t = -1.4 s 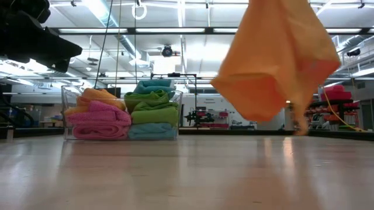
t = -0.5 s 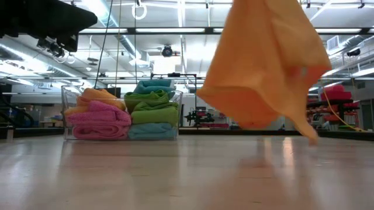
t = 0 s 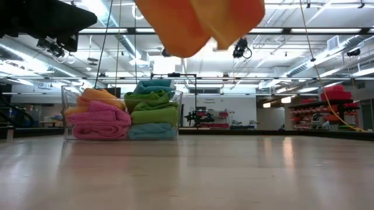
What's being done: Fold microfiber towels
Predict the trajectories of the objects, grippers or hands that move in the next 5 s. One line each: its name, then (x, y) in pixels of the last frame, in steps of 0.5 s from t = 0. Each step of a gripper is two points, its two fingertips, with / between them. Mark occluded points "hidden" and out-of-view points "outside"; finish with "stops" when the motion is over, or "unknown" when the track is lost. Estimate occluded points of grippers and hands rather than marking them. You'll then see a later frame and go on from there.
orange microfiber towel: (200, 9) (226, 56) (252, 103) (268, 131) (268, 131) (268, 131) (267, 126) (253, 107) (219, 86) (191, 73) (190, 75)
robot's left gripper: (95, 17)/(93, 15) (95, 17)/(93, 15) (95, 17)/(93, 15) (95, 15)/(93, 12) (95, 7)/(94, 5) (94, 14)/(93, 13) (93, 11)/(91, 9) (129, 17)/(126, 11) (152, 22)/(147, 9) (161, 46)/(159, 37) (175, 67)/(174, 64)
robot's right gripper: outside outside outside (260, 31)/(260, 40) (278, 98)/(275, 99) (299, 112)/(294, 111) (305, 123)/(304, 123) (260, 45)/(260, 45) outside outside outside

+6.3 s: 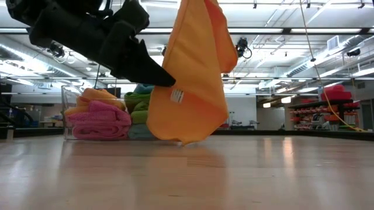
orange microfiber towel: (191, 75) (192, 75) (198, 69) (199, 68) (193, 72) (192, 66) (208, 99) (225, 132) (230, 142) (234, 151) (234, 151)
robot's left gripper: (172, 83)/(173, 81) (173, 82)/(174, 81) (159, 56)/(159, 56) (137, 16)/(137, 15) outside outside outside (153, 56)/(153, 55) (154, 83)/(154, 82) (129, 110)/(129, 110) (116, 111)/(115, 111)
robot's right gripper: outside outside outside outside outside outside outside (270, 51)/(270, 51) (252, 79)/(252, 79) (242, 92)/(242, 90) (246, 109)/(242, 107)

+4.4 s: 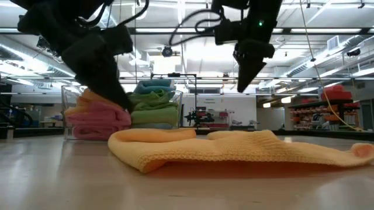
orange microfiber towel: (234, 151) (234, 151) (234, 151) (233, 151) (231, 151) (218, 150) (164, 146) (151, 146) (156, 143) (163, 138) (174, 139)
robot's left gripper: (136, 104)/(136, 104) (118, 113)/(117, 113) (105, 115)/(98, 117) (128, 130)/(112, 141) (123, 138)/(108, 148) (99, 137)/(98, 137) (68, 82)/(67, 81) (63, 74)/(62, 74) (13, 71)/(11, 71) (54, 54)/(54, 54) (169, 49)/(168, 49)
robot's right gripper: (235, 89)/(234, 88) (246, 105)/(243, 103) (249, 96)/(240, 98) (258, 86)/(249, 87) (251, 82)/(244, 84) (244, 74)/(237, 78) (256, 112)/(250, 113) (226, 121)/(224, 119) (235, 149)/(234, 143) (236, 142)/(235, 137) (270, 100)/(262, 99)

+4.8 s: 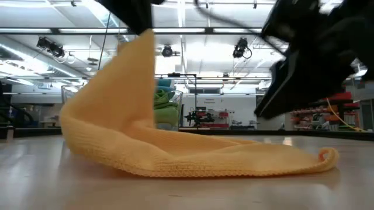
orange microfiber towel: (167, 136) (179, 147) (181, 149) (183, 150) (204, 152) (222, 145) (230, 139) (237, 133) (240, 117) (248, 132) (252, 142)
robot's left gripper: (142, 42)/(139, 42) (178, 97)/(176, 98) (202, 113)/(195, 118) (142, 102)/(122, 109) (134, 140)/(118, 148) (186, 103)/(185, 104) (247, 66)/(246, 66) (285, 95)/(284, 97) (289, 2)/outside (284, 50)/(281, 48) (258, 75)/(249, 80)
robot's right gripper: (255, 130)/(250, 126) (281, 93)/(273, 94) (285, 96)/(276, 96) (277, 109)/(266, 110) (277, 106)/(264, 113) (280, 113)/(266, 120) (363, 129)/(322, 130) outside/(335, 129) outside/(337, 126) outside/(340, 126) outside/(347, 112)

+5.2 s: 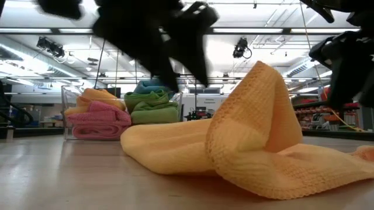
orange microfiber towel: (251, 144) (246, 147) (234, 151) (225, 153) (225, 154) (213, 152) (198, 148) (201, 151) (203, 153) (213, 156) (222, 157)
robot's left gripper: (221, 80)/(197, 84) (145, 132)/(127, 142) (91, 152)/(68, 160) (108, 98)/(89, 98) (85, 143)/(70, 148) (67, 152)/(50, 159) (67, 152)/(51, 158) (71, 147)/(57, 152) (70, 146)/(53, 152) (67, 147)/(50, 152) (65, 147)/(51, 152)
robot's right gripper: outside/(340, 110) (336, 95)/(310, 97) (337, 122)/(311, 119) (303, 101)/(284, 103) (322, 140)/(298, 134) (324, 160)/(302, 151) (336, 128)/(311, 125) (286, 67)/(263, 76) (194, 61)/(183, 68) (197, 161)/(188, 147) (246, 164)/(227, 149)

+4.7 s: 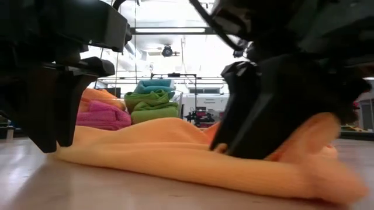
orange microfiber towel: (219, 157) (224, 157) (229, 156) (231, 156) (231, 155) (234, 155) (236, 154) stops
robot's right gripper: (226, 176)/(212, 159) (231, 157)/(218, 145) (213, 148)/(204, 140) (217, 168)/(214, 164) (222, 167)/(219, 163) (228, 162)/(225, 159) (242, 157)/(229, 148) (244, 157)/(239, 153) (267, 110)/(263, 109) (292, 95)/(287, 94) outside/(332, 88)

